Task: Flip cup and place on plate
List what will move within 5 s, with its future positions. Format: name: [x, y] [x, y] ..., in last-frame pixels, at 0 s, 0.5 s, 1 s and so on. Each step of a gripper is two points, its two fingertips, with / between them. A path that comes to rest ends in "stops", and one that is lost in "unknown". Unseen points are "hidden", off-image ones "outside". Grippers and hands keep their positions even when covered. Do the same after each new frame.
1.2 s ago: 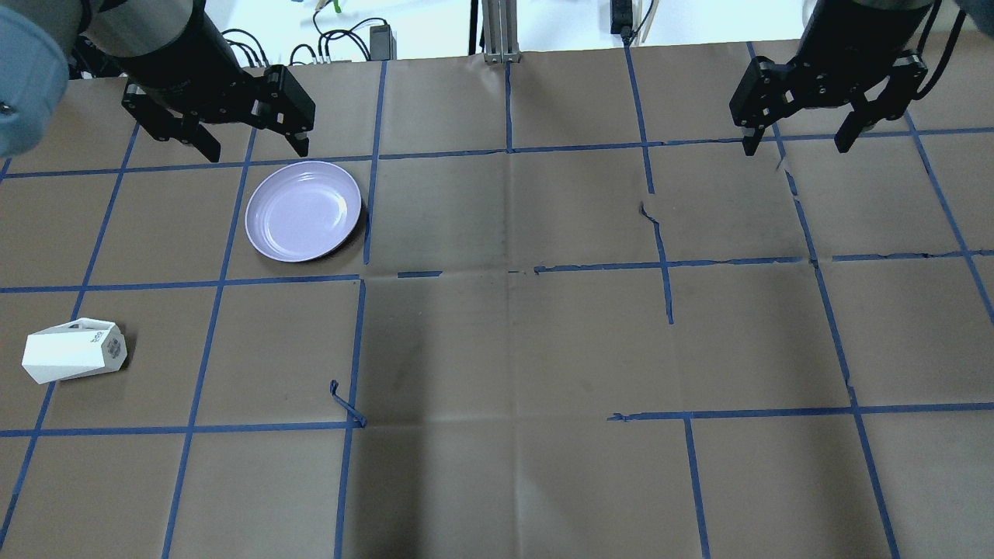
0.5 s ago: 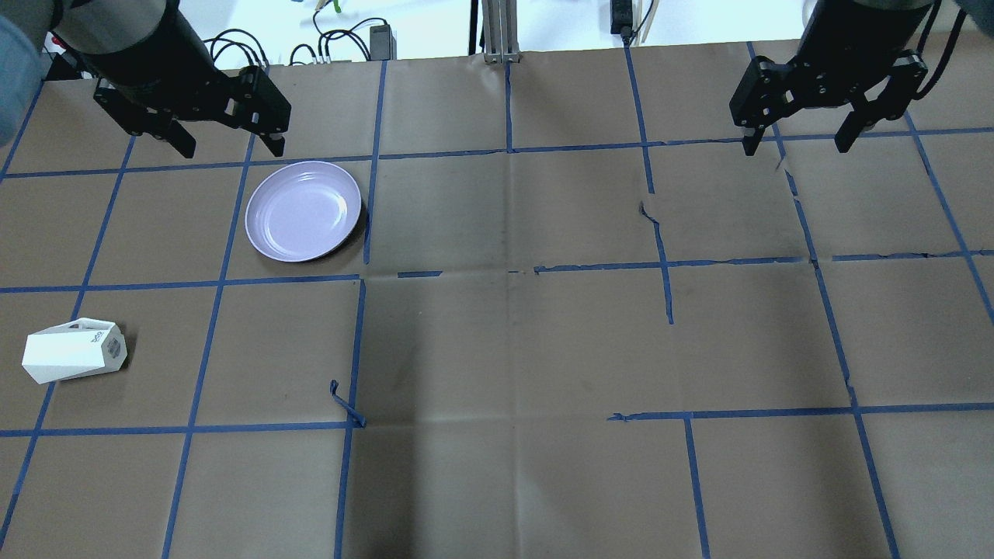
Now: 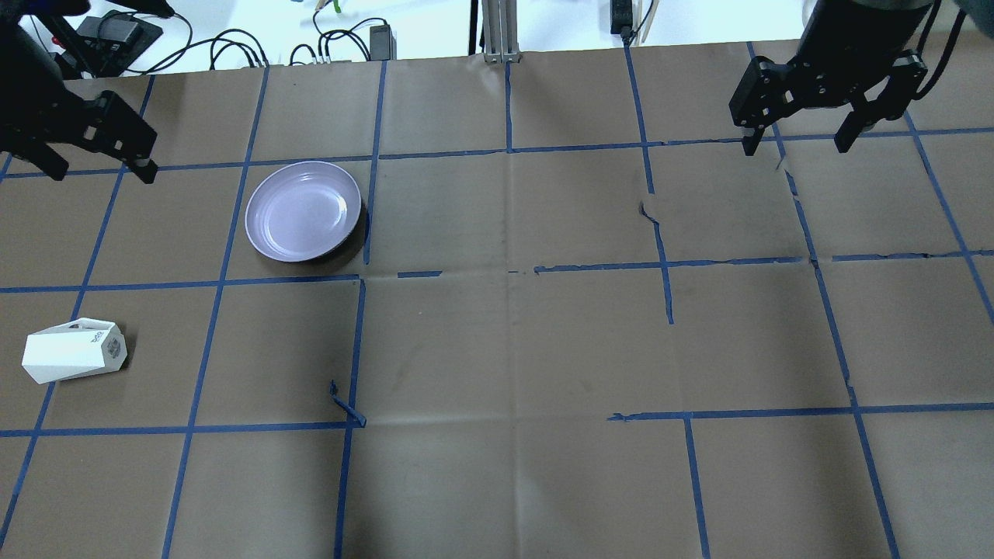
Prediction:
white faceted cup: [75, 351] [75, 351] [75, 351] [75, 351] [75, 351] [75, 349] [76, 345] [69, 335] [60, 281] [127, 217] [203, 190]
robot's left gripper: [62, 173]/[146, 176] outside outside outside outside/[2, 319] [29, 340]/[29, 333] [46, 339]/[41, 335] [41, 329]/[41, 329] [30, 272]/[30, 272] [117, 198]/[118, 198] [217, 171]/[220, 171]

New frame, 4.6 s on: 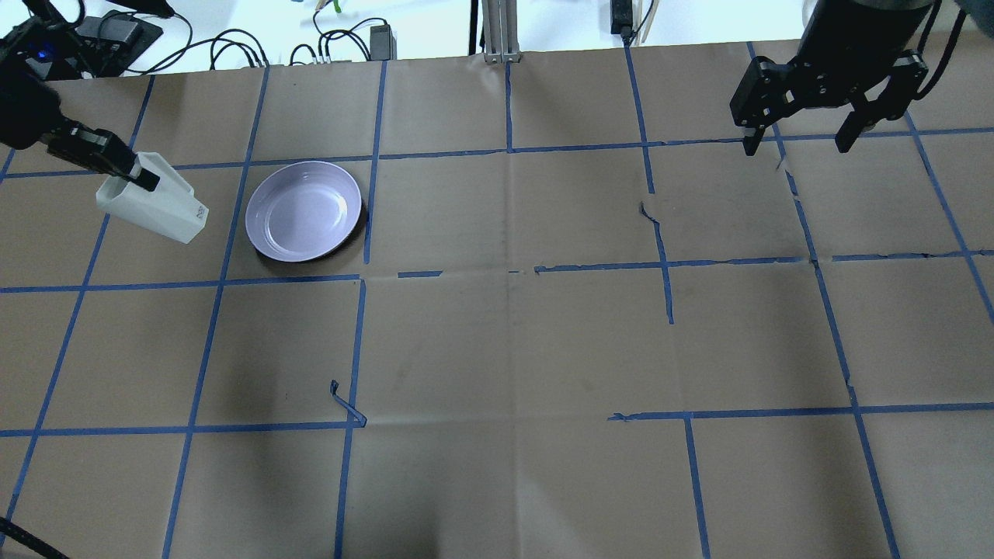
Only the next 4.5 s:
white faceted cup: [152, 199] [223, 187] [264, 198] [283, 209] stops
robot's left gripper: [150, 185]/[152, 186] [237, 170]/[240, 171] [283, 188]/[285, 189] [304, 198]/[306, 199] [299, 205]/[302, 206] [286, 196]/[314, 208] [266, 172]/[321, 179] [240, 164]/[316, 165] [222, 176]/[304, 174] [221, 176]/[303, 176]

